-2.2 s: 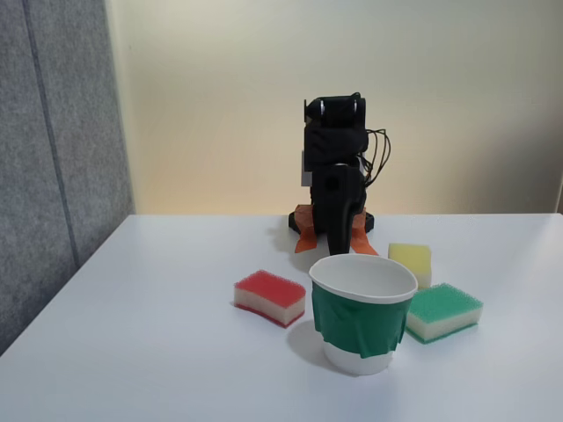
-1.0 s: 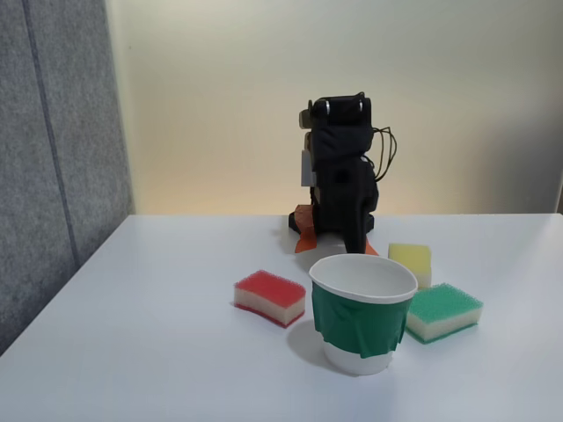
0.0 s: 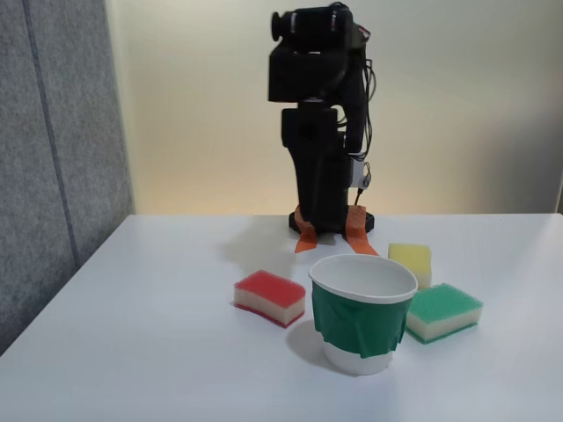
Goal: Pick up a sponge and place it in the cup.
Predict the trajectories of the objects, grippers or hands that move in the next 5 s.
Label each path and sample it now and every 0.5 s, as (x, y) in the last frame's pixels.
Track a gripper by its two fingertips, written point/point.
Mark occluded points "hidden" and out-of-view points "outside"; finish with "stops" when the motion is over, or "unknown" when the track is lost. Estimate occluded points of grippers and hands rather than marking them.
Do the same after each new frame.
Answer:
red and white sponge: (269, 298) (269, 298) (269, 298) (269, 298) (270, 298) (271, 297) (277, 289) (306, 244) (334, 200) (354, 208) (371, 223)
black robot gripper: (308, 220)/(310, 218) (293, 238)/(295, 234) (279, 256)/(281, 251) (264, 274)/(267, 267) (263, 288)/(269, 273) (270, 309)/(277, 285) (270, 302)/(276, 286) (299, 258)/(302, 246) (327, 214)/(328, 205) (349, 224)/(347, 214) (366, 235)/(360, 222)

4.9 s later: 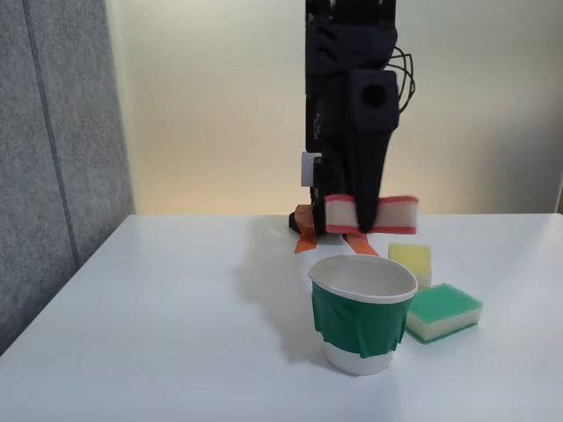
red and white sponge: (370, 215) (371, 253) (363, 276) stops
black robot gripper: (366, 232)/(362, 221) (362, 242)/(354, 228) (344, 238)/(341, 227) (352, 214)/(348, 213) (342, 199)/(341, 199) (337, 207)/(336, 207) (334, 232)/(334, 231) (330, 257)/(331, 254) (330, 262)/(331, 258) stops

